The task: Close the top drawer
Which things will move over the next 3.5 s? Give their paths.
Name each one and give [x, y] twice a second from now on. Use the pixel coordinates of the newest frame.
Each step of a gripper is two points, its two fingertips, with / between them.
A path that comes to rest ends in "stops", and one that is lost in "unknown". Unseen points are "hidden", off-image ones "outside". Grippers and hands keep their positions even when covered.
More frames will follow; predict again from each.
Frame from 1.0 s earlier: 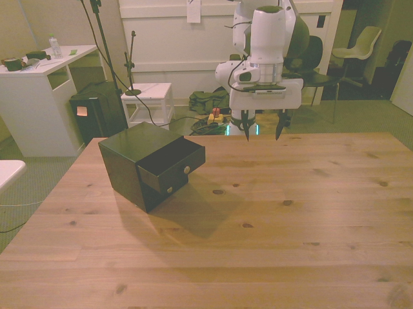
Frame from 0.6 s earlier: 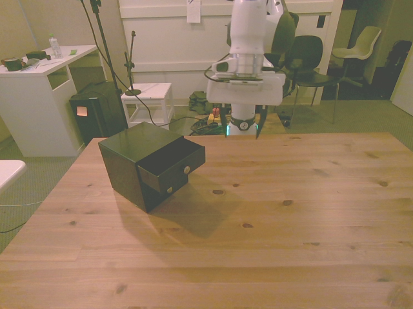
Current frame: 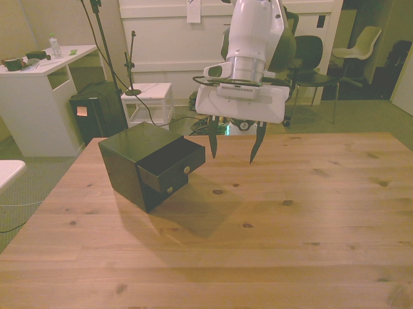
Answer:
black drawer with brass knob: [170, 164] [170, 164] [165, 160] [165, 160] [165, 160] [162, 158] [159, 156] [155, 154]
gripper: [217, 155]/[250, 160] [189, 156]/[220, 166] [180, 153]/[206, 165] [183, 156]/[199, 163] [184, 159]/[188, 160] [181, 160]/[181, 160] [176, 154]/[176, 154] [172, 152]/[172, 152]

